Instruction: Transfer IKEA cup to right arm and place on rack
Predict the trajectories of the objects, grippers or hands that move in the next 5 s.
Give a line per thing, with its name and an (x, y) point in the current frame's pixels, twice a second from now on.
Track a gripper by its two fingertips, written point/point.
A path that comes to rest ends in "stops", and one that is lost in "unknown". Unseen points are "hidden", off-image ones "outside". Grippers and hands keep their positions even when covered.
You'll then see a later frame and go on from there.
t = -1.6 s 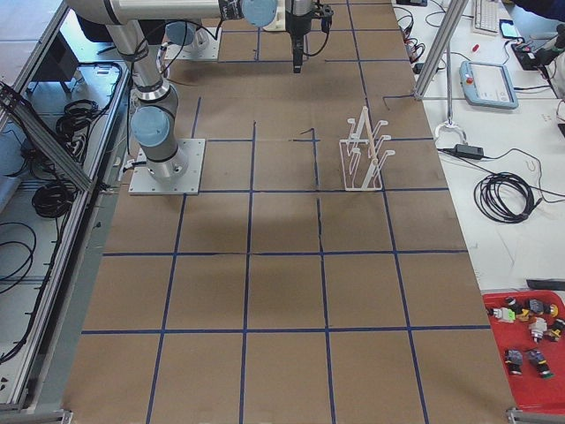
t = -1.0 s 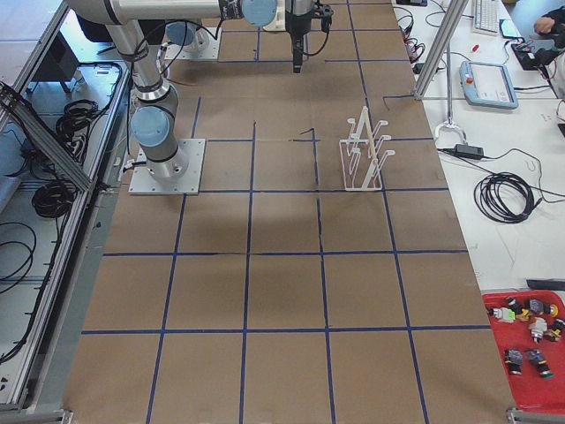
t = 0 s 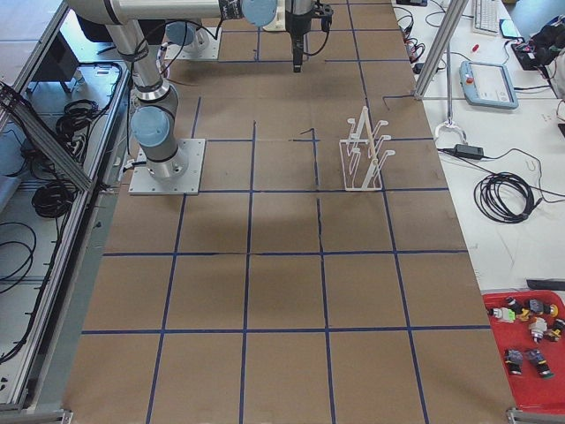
robot's left gripper: outside/(298, 1) outside outside outside outside outside/(301, 0) (302, 4)/(301, 13) (298, 13)/(298, 23) (298, 14)/(298, 24) (298, 18)/(298, 23) (298, 16)/(298, 17)
robot's right gripper: (297, 54)/(297, 72) (297, 54)/(297, 72) (297, 54)/(297, 72) (297, 54)/(297, 72) (298, 54)/(298, 72) (298, 54)/(298, 72) (298, 55)/(298, 72) (297, 55)/(297, 73) (297, 55)/(297, 73) (305, 54)/(303, 72) (318, 48)/(310, 69)

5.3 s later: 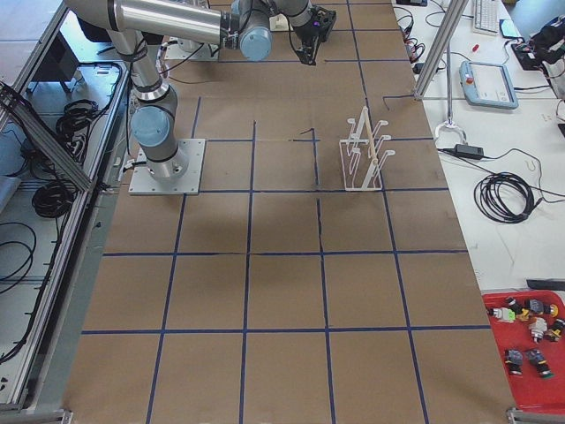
light blue cup: hidden hidden hidden hidden hidden hidden (335, 11) (333, 13) (329, 18) stops
robot's left gripper: (300, 7)/(300, 7) outside outside outside outside (341, 0)/(340, 0) (331, 12)/(330, 12) (324, 15)/(324, 15) (321, 19)/(320, 19) stops
robot's right gripper: (325, 42)/(314, 64) (328, 36)/(316, 60) (324, 28)/(313, 53) (326, 21)/(316, 45) (328, 18)/(317, 42) (329, 23)/(316, 43) (330, 25)/(316, 44) (332, 31)/(318, 50) (335, 24)/(321, 43) (335, 17)/(322, 38) (335, 14)/(322, 35)

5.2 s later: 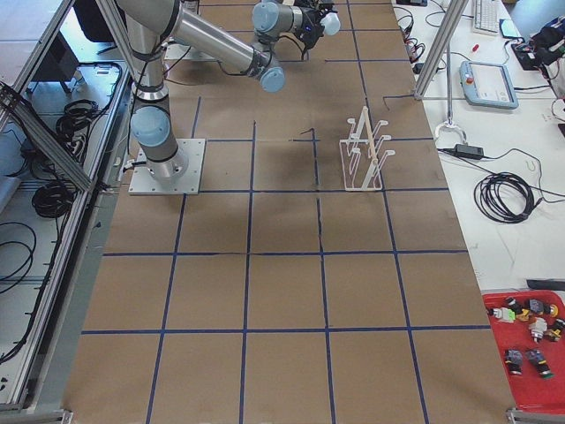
light blue cup: (329, 22) (330, 23) (330, 24) (330, 24) (330, 24) (332, 24) (335, 27) (344, 37) (358, 53) (371, 70) (384, 89)
robot's left gripper: (320, 21)/(320, 21) (320, 20)/(320, 20) (320, 20)/(320, 20) (321, 20)/(320, 20) (327, 19)/(316, 19) (332, 13)/(313, 13) (339, 3)/(324, 3) (350, 1)/(340, 4) (358, 2)/(354, 8) outside outside
robot's right gripper: (337, 14)/(324, 34) (340, 15)/(327, 35) (340, 16)/(328, 34) (339, 18)/(329, 32) (339, 17)/(329, 32) (339, 16)/(330, 31) (341, 18)/(332, 34) (351, 30)/(345, 49) (365, 45)/(364, 64) (376, 64)/(377, 82) (391, 79)/(395, 94)

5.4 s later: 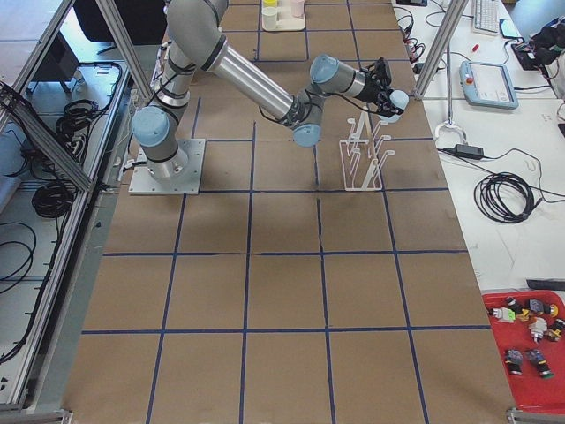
light blue cup: (395, 105) (390, 115) (386, 125) (382, 130) stops
robot's left gripper: outside outside outside outside (275, 1)/(276, 10) (273, 11)/(274, 20) (272, 15)/(272, 24) (272, 17)/(272, 22) (273, 19)/(273, 19) (281, 7)/(281, 8) outside
robot's right gripper: (399, 98)/(402, 113) (397, 104)/(400, 119) (392, 109)/(394, 124) (389, 104)/(392, 124) (393, 98)/(397, 118) (396, 73)/(401, 94) (384, 47)/(388, 69) (369, 26)/(368, 54) (357, 19)/(350, 47) (353, 15)/(345, 42) (353, 13)/(345, 40)

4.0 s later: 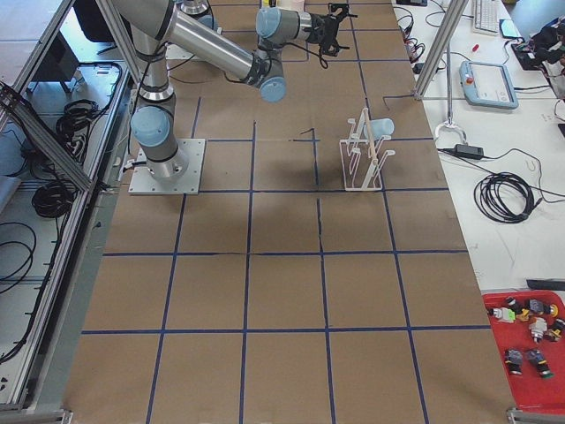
robot's left gripper: (273, 19)/(273, 19) (282, 7)/(282, 7) outside outside outside outside outside (337, 20)/(337, 20) (335, 22)/(335, 22) stops
robot's right gripper: (357, 19)/(350, 47) (353, 15)/(345, 42) (353, 13)/(345, 40) (352, 13)/(344, 39) (352, 14)/(343, 39) (351, 16)/(341, 41) (350, 18)/(340, 43) (350, 21)/(338, 44) (351, 24)/(338, 47) (348, 33)/(334, 54) (345, 25)/(331, 47)

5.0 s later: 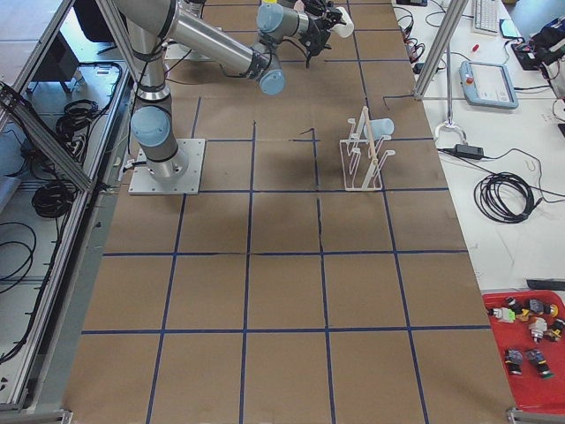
robot's right gripper: (345, 25)/(331, 46) (341, 21)/(327, 42) (343, 16)/(329, 37) (349, 16)/(334, 36) (351, 20)/(337, 40) (352, 20)/(337, 39) (352, 18)/(338, 37) stops

